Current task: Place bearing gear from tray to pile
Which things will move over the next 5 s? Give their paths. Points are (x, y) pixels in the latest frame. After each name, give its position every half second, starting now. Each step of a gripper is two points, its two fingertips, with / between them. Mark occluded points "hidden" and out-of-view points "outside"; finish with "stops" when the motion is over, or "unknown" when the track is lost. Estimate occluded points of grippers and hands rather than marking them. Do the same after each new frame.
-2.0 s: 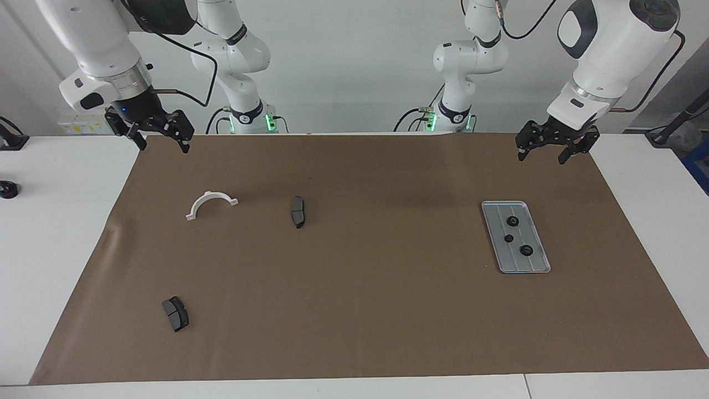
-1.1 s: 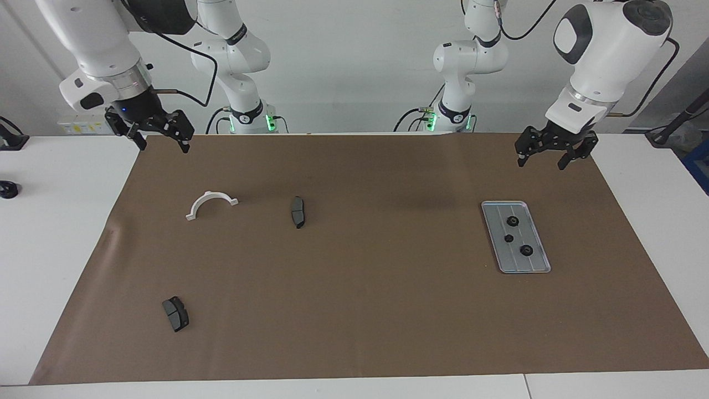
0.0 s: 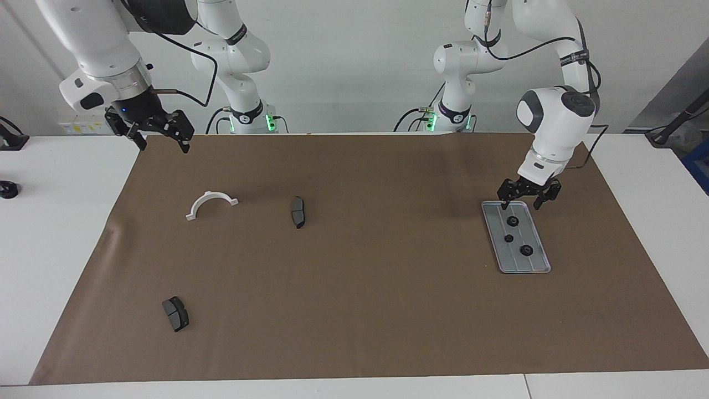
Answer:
black bearing gear: (512, 221) (512, 221) (512, 221) (514, 221) (492, 225) (441, 233) (389, 246) (372, 256) (361, 262) (357, 272) (357, 272)
robot's left gripper: (506, 208)/(536, 208) (502, 221)/(528, 221) (505, 223)/(525, 223) (511, 224)/(521, 223) (504, 228)/(516, 228) (440, 233)/(452, 235) (382, 248)/(394, 249) (365, 260)/(377, 259) (354, 266)/(365, 266) (342, 263)/(366, 263) (364, 262)/(395, 260)
robot's right gripper: (144, 147)/(184, 150) (144, 147)/(184, 150) (144, 147)/(184, 150) (144, 147)/(184, 150) (144, 147)/(184, 150) (144, 147)/(184, 150) (144, 147)/(184, 150) (144, 147)/(184, 150) (144, 147)/(184, 150) (148, 148)/(187, 149) (156, 161)/(196, 161)

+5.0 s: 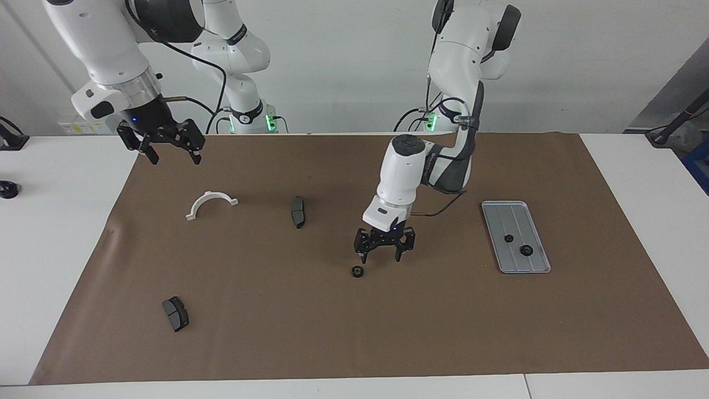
black bearing gear: (357, 272) (357, 272) (357, 272) (357, 272) (357, 272) (357, 272) (357, 272) (356, 272) (355, 272) (325, 271) (277, 266)
black bearing gear: (526, 250) (526, 250) (526, 250) (526, 250) (526, 250) (527, 250) (525, 250) (509, 254) (476, 260) (439, 267) (403, 269)
robot's left gripper: (363, 262)/(394, 260) (436, 250)/(469, 248) (499, 237)/(532, 237) (518, 246)/(549, 244) (516, 254)/(544, 252) (518, 254)/(537, 252) (529, 253)/(539, 252) (503, 256)/(515, 256) (472, 263)/(485, 264) (420, 273)/(432, 272) (366, 273)/(377, 273)
robot's right gripper: (156, 161)/(195, 161) (236, 224)/(274, 222) (319, 264)/(353, 257) (341, 276)/(372, 267) (343, 275)/(366, 269) (347, 275)/(363, 270) (347, 275)/(363, 270) (348, 275)/(364, 270) (351, 275)/(361, 271) (300, 273)/(312, 270) (228, 253)/(240, 251)

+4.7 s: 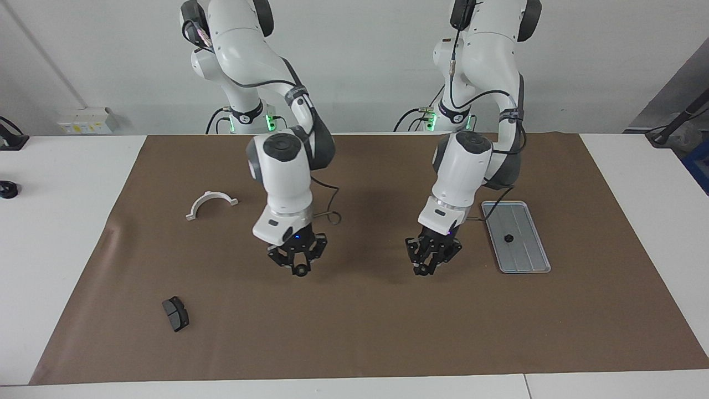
black bearing gear: (300, 270) (259, 262) (218, 253) (206, 252) stops
black bearing gear: (421, 269) (389, 269) (356, 269) (348, 276) (350, 282) (350, 282) (350, 282) (350, 282) (349, 282) (343, 281) (310, 269)
robot's left gripper: (397, 275)/(408, 275) (360, 276)/(371, 276) (348, 273)/(359, 274) (331, 265)/(360, 265) (376, 266)/(407, 265) (446, 244)/(478, 243) (496, 226)/(529, 225) (507, 233)/(537, 232) (504, 240)/(525, 239) (507, 242)/(520, 241) (510, 241)/(517, 240)
robot's right gripper: (255, 262)/(268, 260) (220, 251)/(232, 249) (195, 253)/(207, 251) (190, 254)/(218, 250) (236, 259)/(271, 254) (308, 276)/(341, 270) (334, 287)/(365, 278) (339, 289)/(358, 284) (340, 289)/(358, 283) (342, 288)/(354, 284) (296, 281)/(309, 278)

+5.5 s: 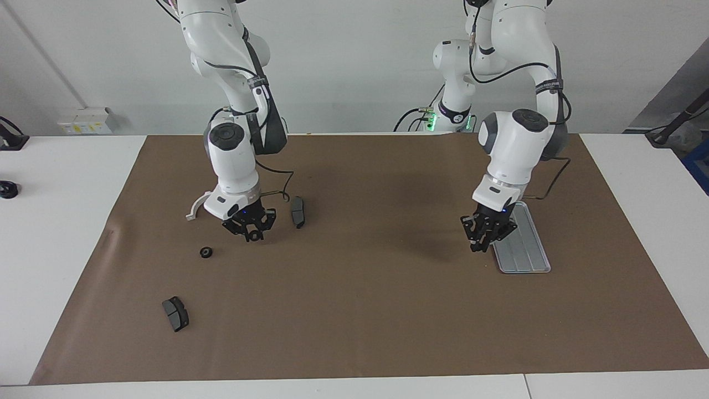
small black bearing gear: (477, 247) (443, 252) (363, 267) (342, 263) (343, 274) stops
robot's left gripper: (475, 250)/(484, 250) (408, 262)/(416, 262) (357, 272)/(365, 272) (332, 264)/(347, 266) (335, 262)/(366, 264) (397, 248)/(429, 247) (461, 212)/(494, 213) (506, 178)/(542, 179) (524, 166)/(563, 167) (521, 161)/(558, 162) (523, 157)/(561, 158)
robot's right gripper: (249, 241)/(260, 239) (241, 234)/(253, 232) (226, 236)/(256, 232) (227, 245)/(262, 241) (242, 269)/(278, 265) (313, 277)/(346, 270) (330, 278)/(359, 270) (334, 278)/(348, 274) (335, 277)/(349, 273) stops

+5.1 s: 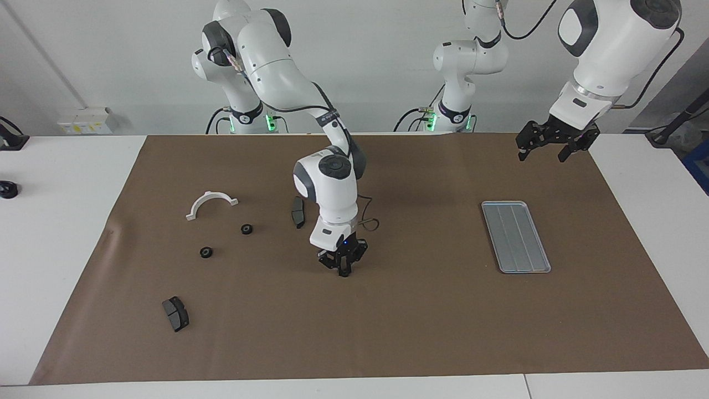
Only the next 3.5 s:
small black bearing gear: (343, 273) (269, 275) (238, 274) stops
robot's right gripper: (337, 274)/(345, 272) (265, 275)/(274, 274) (230, 274)/(238, 273) (226, 273)/(247, 271) (175, 240)/(211, 242) (149, 190)/(183, 195) (132, 153)/(172, 156) (135, 151)/(174, 154)

